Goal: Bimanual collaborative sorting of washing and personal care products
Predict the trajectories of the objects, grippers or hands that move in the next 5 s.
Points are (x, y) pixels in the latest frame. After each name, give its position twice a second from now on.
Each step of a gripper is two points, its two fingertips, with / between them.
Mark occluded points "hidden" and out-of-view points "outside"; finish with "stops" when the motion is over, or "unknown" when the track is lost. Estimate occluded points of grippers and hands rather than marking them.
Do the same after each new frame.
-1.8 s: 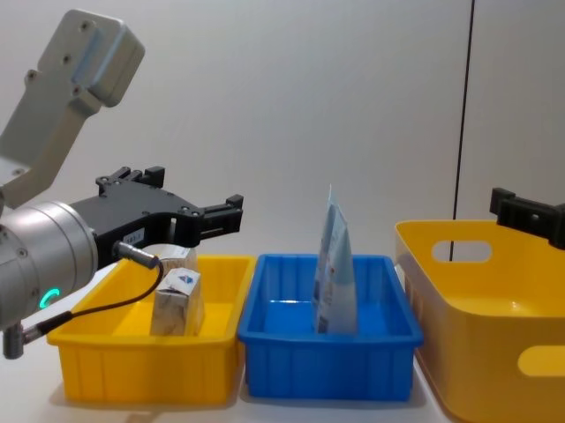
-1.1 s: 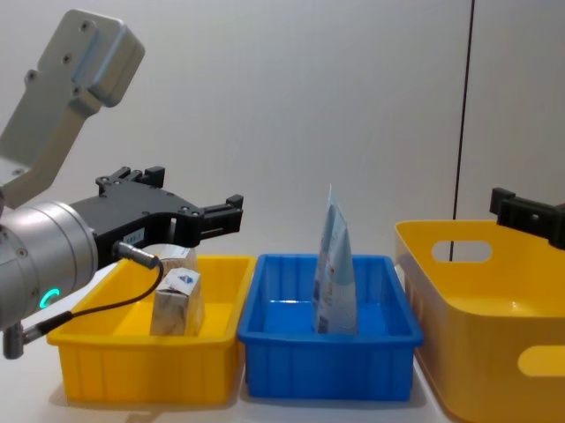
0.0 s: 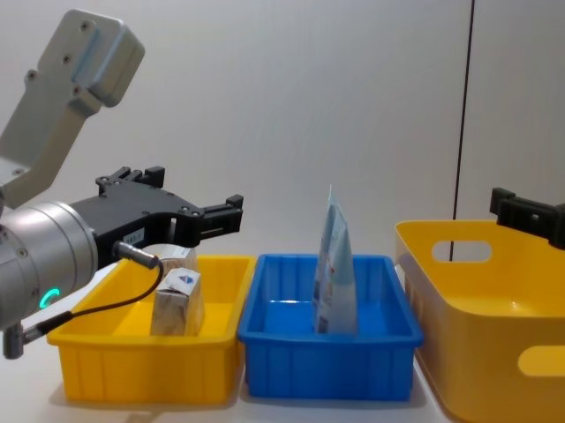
left gripper: (159, 174)/(237, 204) (159, 174)/(237, 204) (159, 174)/(237, 204) (154, 189)/(231, 217) (142, 225)/(215, 256) (139, 244)/(207, 277) (136, 261)/(201, 296) (136, 271)/(199, 305) (137, 282)/(197, 314) (151, 292)/(188, 311) (157, 296)/(183, 309)

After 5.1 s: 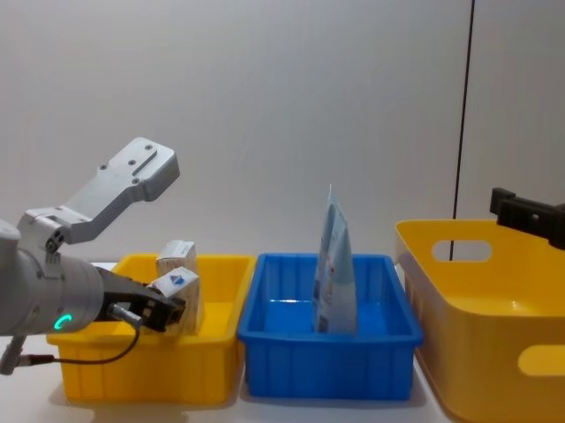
white patterned soap box: (169, 311) (166, 298) (175, 244) (207, 205) (249, 205) (286, 240) (298, 268) (299, 275) (302, 276) (312, 280) (319, 282)
left gripper: (158, 296)/(182, 308) (156, 277)/(180, 289) (164, 217)/(188, 229) (196, 173)/(218, 189) (236, 170)/(256, 188) (271, 198)/(288, 222) (281, 222)/(297, 250) (282, 226)/(298, 256) (285, 229)/(301, 258) (295, 231)/(310, 261) (303, 232)/(318, 263)

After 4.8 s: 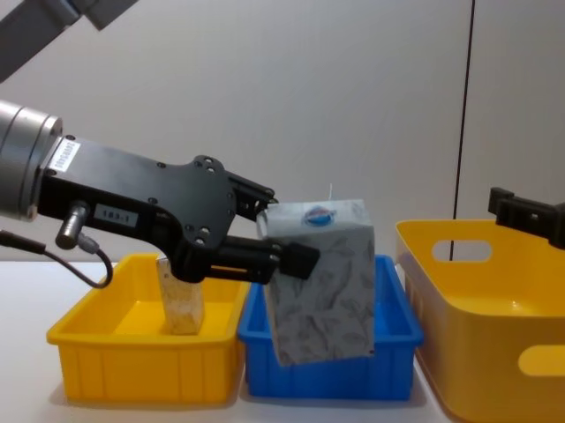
right gripper: (493, 200)/(563, 179) (481, 203)/(546, 180) (469, 209)/(526, 182) (466, 239)/(500, 194) (462, 283)/(467, 216) (433, 332)/(413, 240) (429, 358)/(394, 254) (462, 350)/(421, 249) (453, 312)/(426, 222) (414, 301)/(400, 216) (382, 314)/(376, 229)

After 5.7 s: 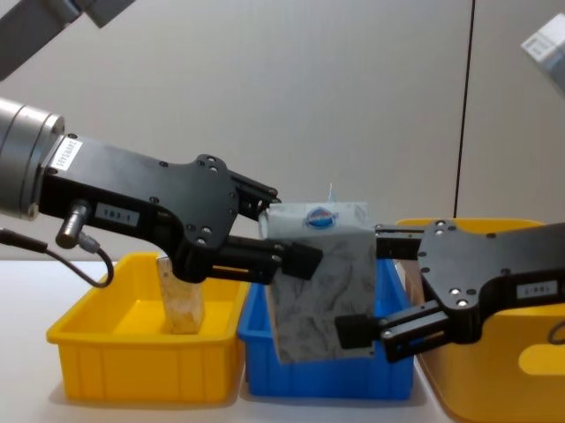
white patterned soap box: (320, 282) (320, 283) (324, 285) (344, 281) (373, 273) (414, 263) (451, 201) (486, 153) (510, 161) (525, 170) (518, 209)
left gripper: (305, 232)/(320, 263) (305, 232)/(320, 263) (309, 225)/(321, 267) (309, 215)/(320, 275) (304, 205)/(319, 286) (275, 191)/(301, 255) (235, 167)/(277, 213) (197, 152)/(251, 185) (173, 148)/(232, 176) (156, 145)/(219, 171) (152, 145)/(217, 170)
right gripper: (338, 332)/(343, 248) (327, 324)/(337, 268) (325, 320)/(337, 280) (343, 315)/(356, 278) (371, 306)/(387, 272) (409, 294)/(429, 263) (438, 228)/(467, 204) (470, 177)/(500, 163) (494, 182)/(525, 170) (508, 189)/(541, 180) (502, 200)/(544, 188)

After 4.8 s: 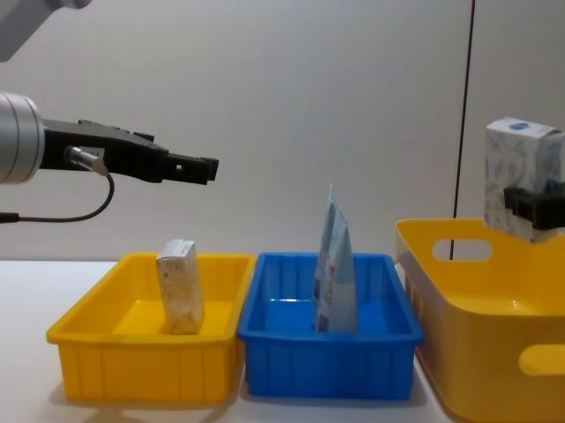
white patterned soap box: (525, 179) (508, 253) (490, 328) (490, 328) (490, 328) (490, 328) (490, 328) hidden hidden hidden hidden
right gripper: (507, 197)/(541, 188) (495, 203)/(547, 189) (483, 208)/(554, 191) (430, 199)/(500, 184) (374, 195)/(445, 183) (343, 211)/(416, 197) (321, 237)/(396, 220) (308, 242)/(383, 226) (300, 248)/(373, 231) (303, 256)/(369, 240) (316, 259)/(358, 248)

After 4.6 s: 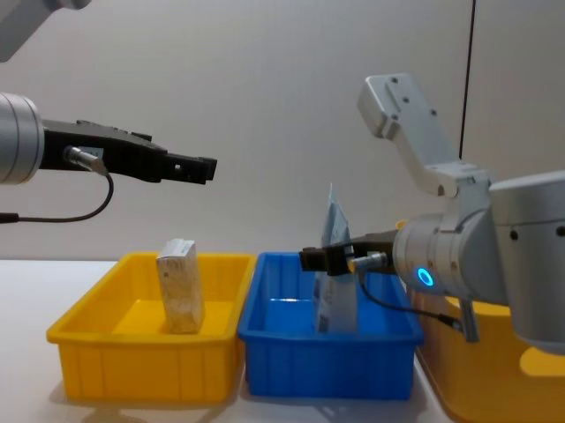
light blue and white tube: (338, 287) (339, 287) (339, 286) (339, 247) (350, 212) (404, 194) (459, 176) (501, 177) (492, 254) (494, 309) (510, 334)
right gripper: (304, 258)/(369, 242) (319, 259)/(355, 249) (332, 259)/(344, 255) (339, 214)/(352, 210) (355, 174)/(369, 170) (410, 156)/(424, 152) (465, 138)/(480, 135) (507, 127)/(528, 123) (498, 143)/(551, 137) (480, 154)/(552, 146) (449, 156)/(520, 148)

